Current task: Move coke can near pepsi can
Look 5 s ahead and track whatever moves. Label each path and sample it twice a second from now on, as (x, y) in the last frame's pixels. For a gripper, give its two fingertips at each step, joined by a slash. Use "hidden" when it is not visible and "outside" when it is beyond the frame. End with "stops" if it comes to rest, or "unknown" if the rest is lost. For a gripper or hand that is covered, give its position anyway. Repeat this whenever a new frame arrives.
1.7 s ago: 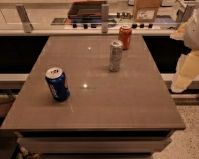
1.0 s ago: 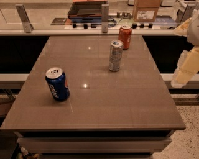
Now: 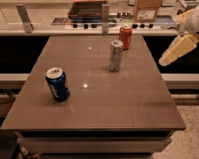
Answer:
robot gripper: (161, 62)/(174, 19) (154, 56)/(172, 20) (148, 51)/(170, 21) (143, 47)/(167, 23) (138, 44)/(161, 24) (130, 44)/(153, 24) (126, 44)/(149, 25) (125, 45)/(147, 27) (123, 45)/(145, 29) (120, 44)/(140, 29) (116, 42)/(136, 28)

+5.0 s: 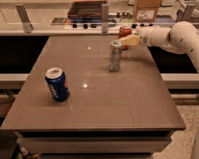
red coke can: (125, 37) (125, 37) (123, 37) (121, 38) (118, 38) (121, 36) (125, 31) (129, 24) (130, 19) (129, 15) (128, 11)
robot gripper: (116, 42)/(136, 28) (115, 40)/(132, 29) (114, 39)/(127, 30) (114, 38)/(123, 31) (114, 37)/(119, 32) (117, 34)/(123, 29) (121, 30)/(126, 25) (125, 23)/(130, 18) (125, 17)/(131, 11) (124, 12)/(129, 6) (123, 7)/(128, 1)

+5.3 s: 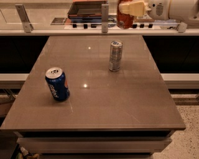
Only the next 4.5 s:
red coke can: (126, 11) (119, 17) (111, 27) (105, 40) (99, 52) (95, 64) (95, 75) (90, 86) (88, 90) (87, 90)
robot gripper: (120, 8)/(125, 2) (112, 15)/(118, 7) (104, 27)/(111, 17) (98, 40)/(104, 30) (91, 53)/(98, 43) (87, 65)/(94, 55) (87, 77)/(94, 65) (82, 88)/(89, 76) (81, 92)/(88, 79) (80, 92)/(87, 79)

